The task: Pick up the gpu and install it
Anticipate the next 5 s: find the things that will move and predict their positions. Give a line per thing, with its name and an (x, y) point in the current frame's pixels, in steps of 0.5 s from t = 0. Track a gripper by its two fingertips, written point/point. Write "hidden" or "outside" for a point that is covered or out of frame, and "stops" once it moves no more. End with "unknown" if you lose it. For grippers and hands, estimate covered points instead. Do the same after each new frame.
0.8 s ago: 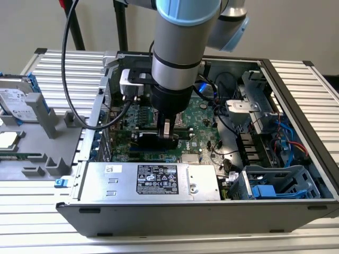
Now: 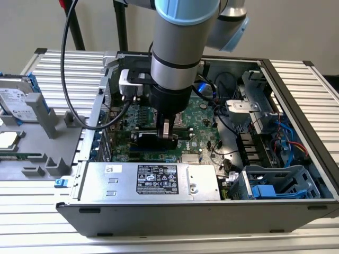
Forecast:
robot gripper: (165, 145)/(165, 140) (165, 146)/(165, 140) (164, 146)/(165, 141) (164, 147)/(165, 142) (164, 148)/(165, 141) (164, 151)/(165, 138) (164, 147)/(166, 133) (164, 141)/(166, 126) (164, 135)/(166, 123) (165, 131)/(165, 126) (165, 131)/(165, 127)

